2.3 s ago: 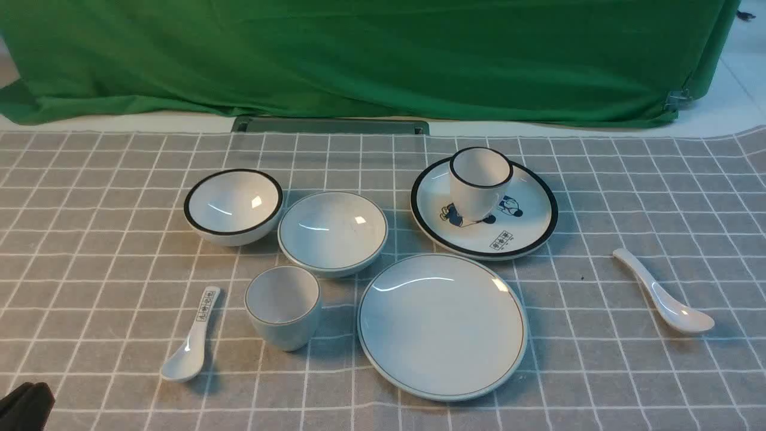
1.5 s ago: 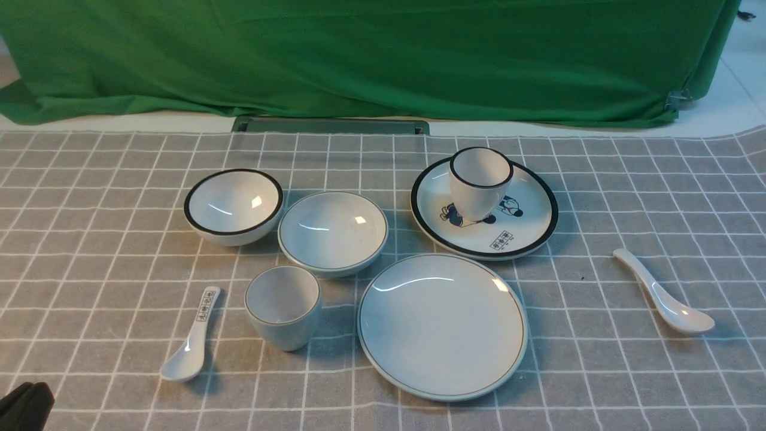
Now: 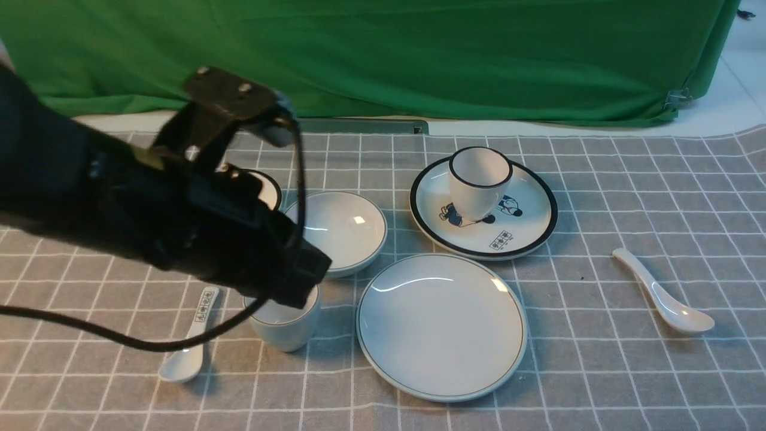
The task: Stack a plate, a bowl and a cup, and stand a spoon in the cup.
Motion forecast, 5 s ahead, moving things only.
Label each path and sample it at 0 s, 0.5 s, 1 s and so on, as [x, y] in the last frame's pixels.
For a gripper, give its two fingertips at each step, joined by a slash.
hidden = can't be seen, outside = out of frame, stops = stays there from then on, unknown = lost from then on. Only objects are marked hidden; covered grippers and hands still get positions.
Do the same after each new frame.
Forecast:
white bowl with thin rim: [333, 233] [333, 233] [333, 233] [333, 233] [334, 225] [382, 236] [429, 300] [434, 307] stops
robot's left gripper: [302, 251]/[304, 252] [320, 217]/[321, 218] [380, 232]/[384, 236] [368, 222]/[388, 247] [367, 240]/[375, 249] [424, 240]/[426, 243] [474, 327]/[475, 330] [462, 331]/[474, 362] [365, 277]/[382, 318] [262, 271]/[277, 304] [282, 304]/[292, 331]

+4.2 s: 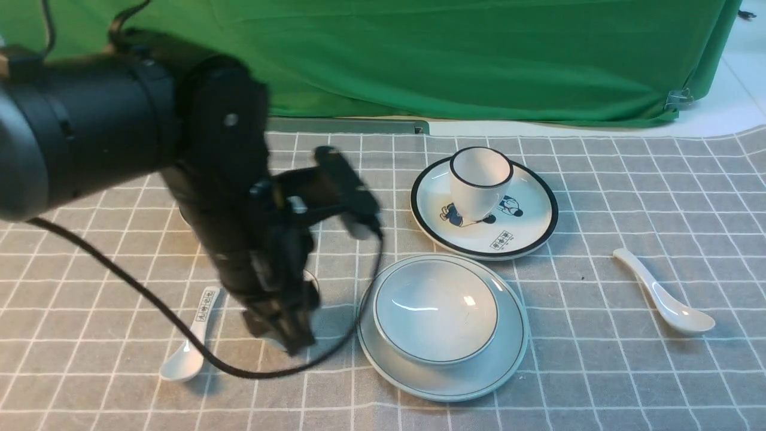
white cup with thin rim: [284, 308] [281, 307] [278, 306] [433, 254] [437, 292] stops
plain white ceramic spoon: [666, 296] [666, 296] [666, 296] [666, 296] [666, 296] [666, 296] [666, 296] [666, 296] [666, 296] [644, 285] [512, 217]
robot's left gripper: [282, 290]/[292, 317] [276, 282]/[290, 317] [284, 315]/[286, 320] [455, 268]/[456, 271] [447, 306]/[448, 309] [446, 287]/[453, 323] [420, 183]/[435, 210] [308, 252]/[309, 253] [273, 269]/[274, 270] [273, 269]/[274, 270] [273, 284]/[274, 286]
robot's right gripper: outside outside outside outside outside outside [671, 296]/[708, 280] [636, 272]/[665, 261] [617, 278]/[642, 269] [628, 286]/[639, 283] [506, 189]/[520, 182]

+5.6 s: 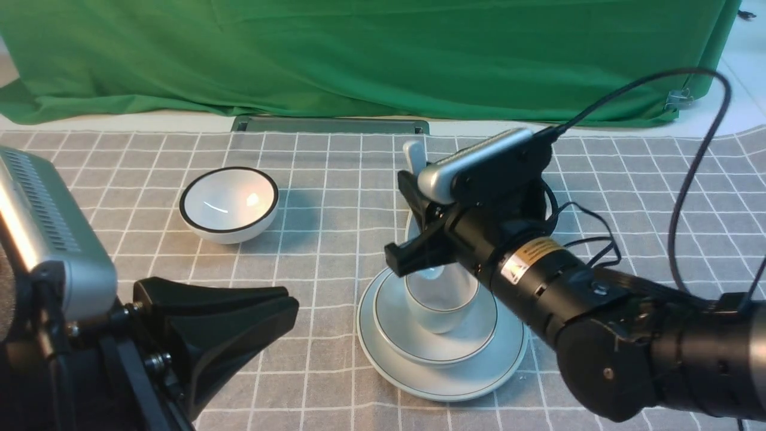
plain white ceramic spoon: [424, 213] [436, 248] [431, 260] stops
robot's left gripper: [273, 285]/[274, 286] [273, 286]/[274, 287] [273, 287]/[274, 288] [249, 295]/[250, 296] [158, 329]/[159, 330] [192, 371]/[193, 373] [194, 375]/[196, 376] [195, 376]/[196, 377] [195, 376]/[196, 377] [195, 376]/[196, 377] [38, 312]/[40, 313]
robot's right gripper: [404, 174]/[420, 167] [420, 213]/[436, 205] [411, 236]/[433, 224] [411, 232]/[447, 210] [517, 311]/[519, 309] [519, 322]/[521, 320] [667, 327]/[669, 326] outside outside stops

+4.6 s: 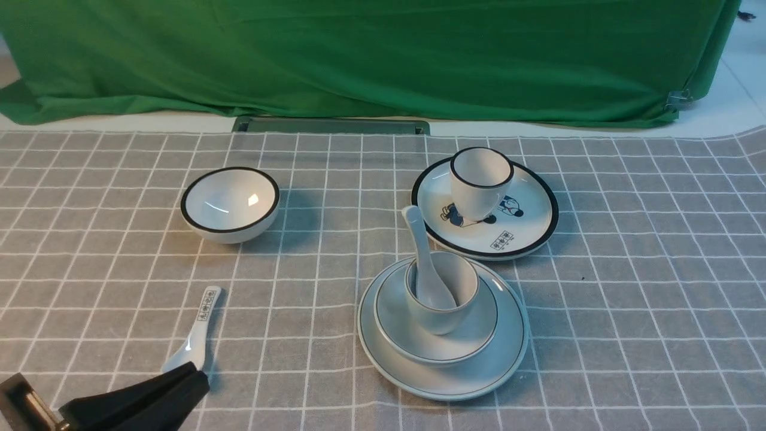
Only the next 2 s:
robot's left gripper: [194, 374]/[195, 375] [9, 324]/[11, 324] [6, 386]/[8, 386] stops

